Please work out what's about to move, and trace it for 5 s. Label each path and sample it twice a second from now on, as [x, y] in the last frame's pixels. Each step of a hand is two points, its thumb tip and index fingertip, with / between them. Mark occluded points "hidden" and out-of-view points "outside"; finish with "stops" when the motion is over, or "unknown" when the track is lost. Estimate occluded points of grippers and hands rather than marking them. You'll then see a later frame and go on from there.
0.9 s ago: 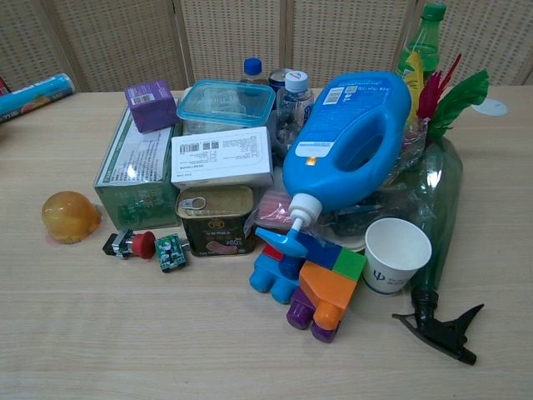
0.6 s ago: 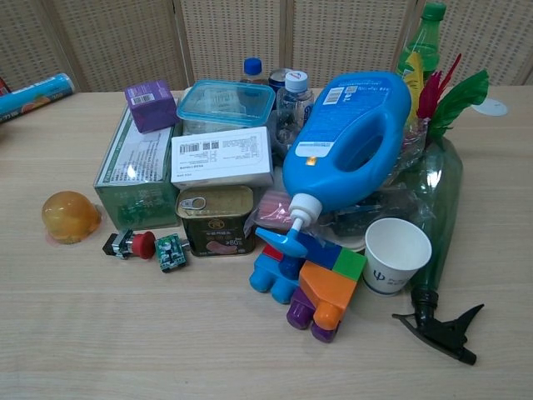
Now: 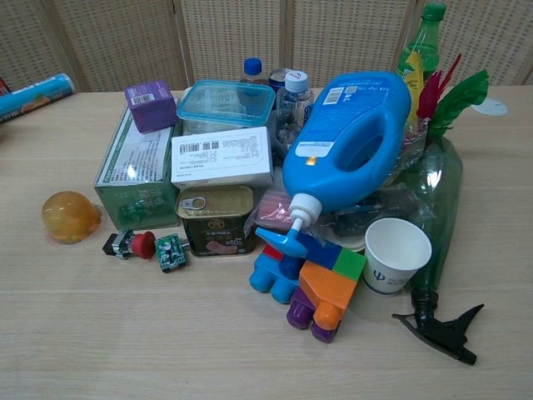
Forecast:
orange jelly cup: [71, 217] [71, 217] [71, 217] [71, 217] [71, 217] [71, 217] [72, 217] [75, 212] [73, 216] [70, 134] [78, 28]
left robot hand: outside outside [0, 233]/[19, 156] [11, 241]/[69, 166] [41, 246]/[96, 175] [61, 247]/[101, 179] [66, 248]/[97, 187] [69, 242]/[95, 196] [70, 245]/[97, 202] [69, 166]/[101, 121] [78, 62]/[111, 12]

